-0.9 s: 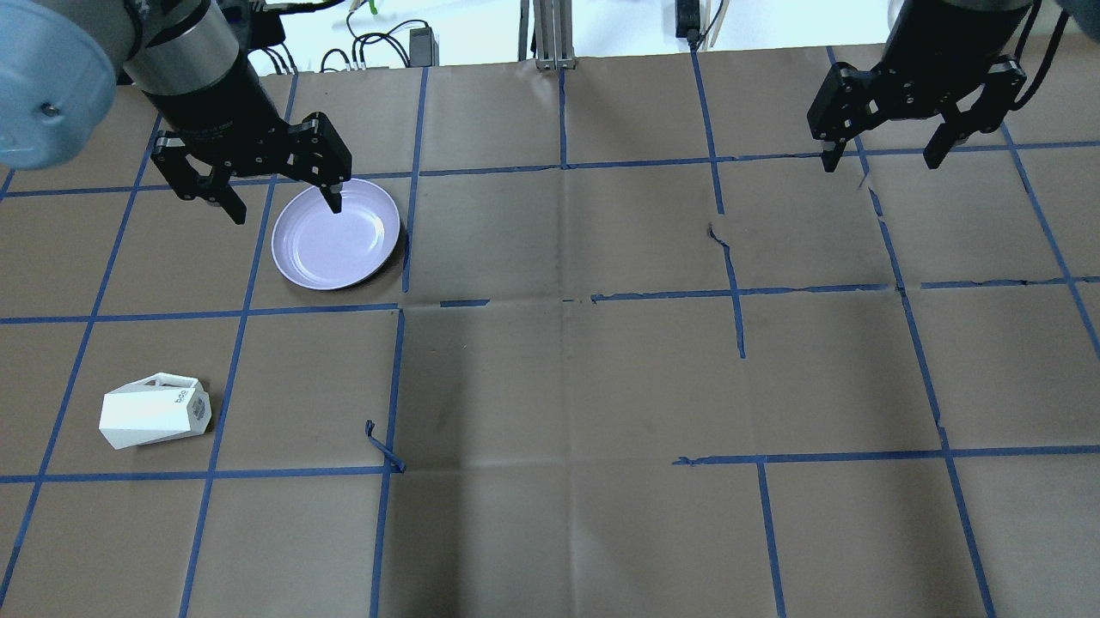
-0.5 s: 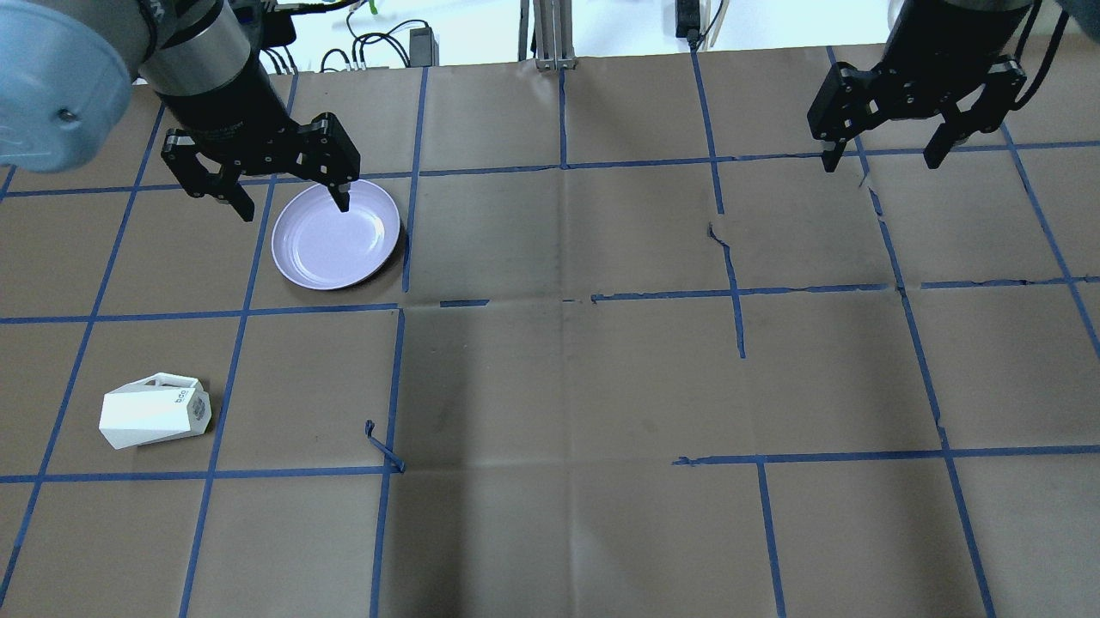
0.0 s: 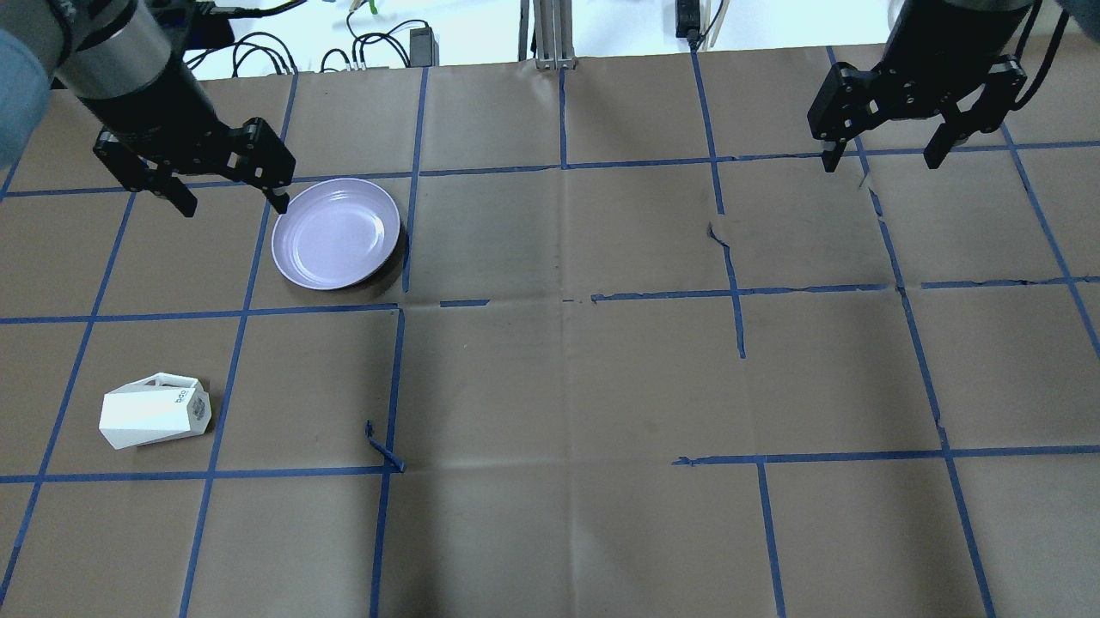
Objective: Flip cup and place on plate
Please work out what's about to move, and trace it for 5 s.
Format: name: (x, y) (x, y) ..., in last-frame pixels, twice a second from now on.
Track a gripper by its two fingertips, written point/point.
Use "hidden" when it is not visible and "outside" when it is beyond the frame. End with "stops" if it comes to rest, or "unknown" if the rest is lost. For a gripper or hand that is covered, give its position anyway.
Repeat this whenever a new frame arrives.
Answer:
white faceted cup: (155, 412) (155, 412) (155, 412) (155, 412) (155, 412) (155, 412) (154, 402) (147, 381) (132, 348) (135, 294) (187, 234)
robot's left gripper: (193, 213)/(278, 209) (83, 244)/(163, 242) (3, 305)/(70, 299) (14, 347)/(53, 330) (61, 382)/(71, 366) (112, 400)/(98, 387) (136, 394)/(114, 383) (128, 370)/(125, 368) (113, 333)/(112, 333) (129, 273)/(129, 274) (205, 221)/(206, 222)

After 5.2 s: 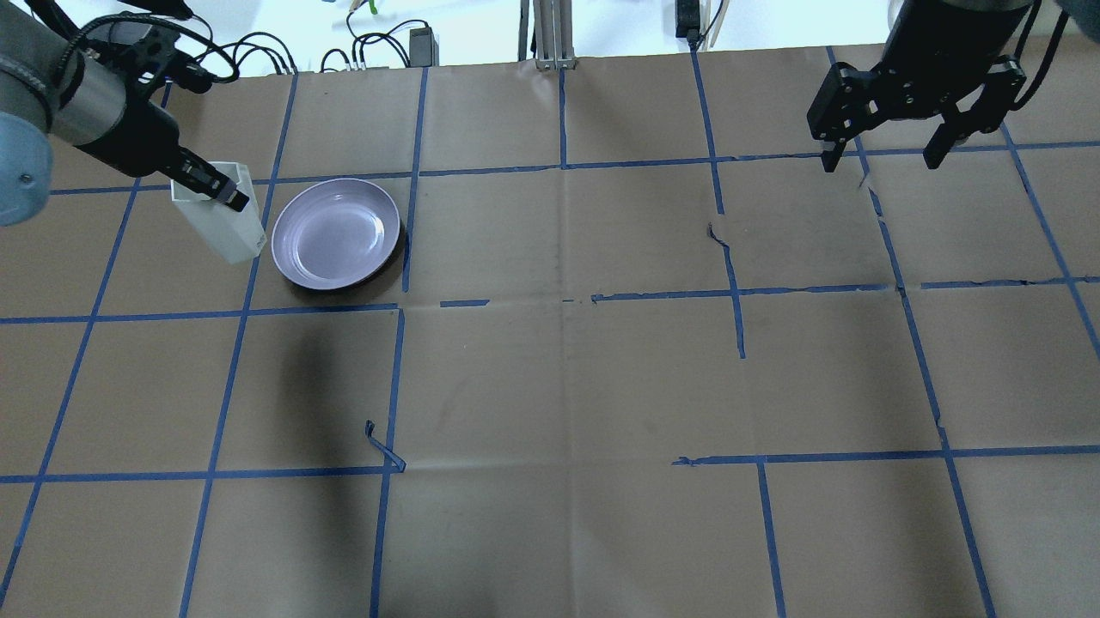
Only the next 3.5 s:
white faceted cup: (220, 211) (296, 205) (318, 217) (327, 227) stops
robot's left gripper: (240, 205)/(242, 206) (318, 200)/(320, 202) (341, 214)/(343, 215) (346, 217)/(349, 219) (322, 199)/(359, 222) (283, 168)/(337, 195) (237, 153)/(309, 171) (247, 180)/(336, 186)

